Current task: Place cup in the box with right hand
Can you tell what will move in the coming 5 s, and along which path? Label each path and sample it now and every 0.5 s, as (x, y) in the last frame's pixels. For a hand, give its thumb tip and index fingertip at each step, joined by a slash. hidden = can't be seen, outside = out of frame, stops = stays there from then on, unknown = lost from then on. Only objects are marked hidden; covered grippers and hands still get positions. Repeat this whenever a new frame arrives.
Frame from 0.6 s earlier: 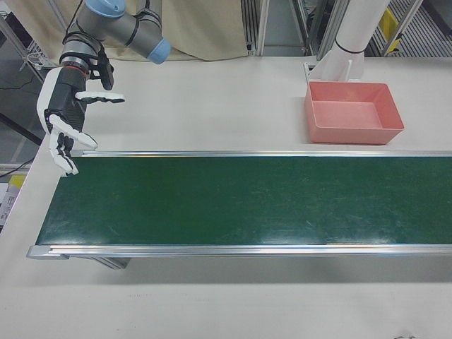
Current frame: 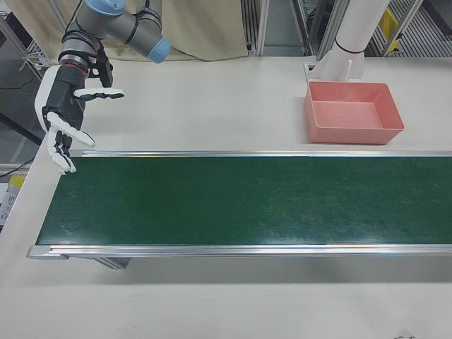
blue plastic cup: hidden hidden hidden hidden hidden hidden hidden (396, 192) (355, 192) (313, 191) (268, 191)
white five-fingered robot hand: (124, 93)/(95, 145) (166, 117)/(142, 167) (208, 140)/(189, 190) (249, 163)/(236, 213) (270, 163)/(259, 220) (279, 163)/(271, 223) (279, 161)/(271, 222) (278, 160)/(271, 221) (280, 165)/(273, 221) (282, 169)/(274, 221) (283, 176)/(277, 220)

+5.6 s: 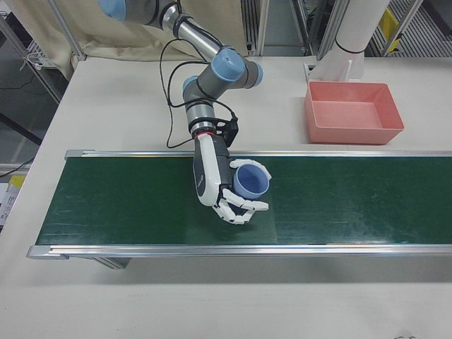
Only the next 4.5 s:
blue plastic cup: (250, 183) (300, 121) (341, 75) (352, 78) (359, 85) (352, 104) (348, 119) (352, 118) (356, 118) (359, 118)
white five-fingered robot hand: (270, 178)/(268, 206) (306, 109)/(324, 142) (337, 59)/(368, 95) (350, 64)/(376, 95) (362, 64)/(384, 94) (367, 53)/(390, 91) (355, 47)/(374, 92) (289, 53)/(294, 104) (224, 59)/(213, 117) (174, 64)/(153, 127)

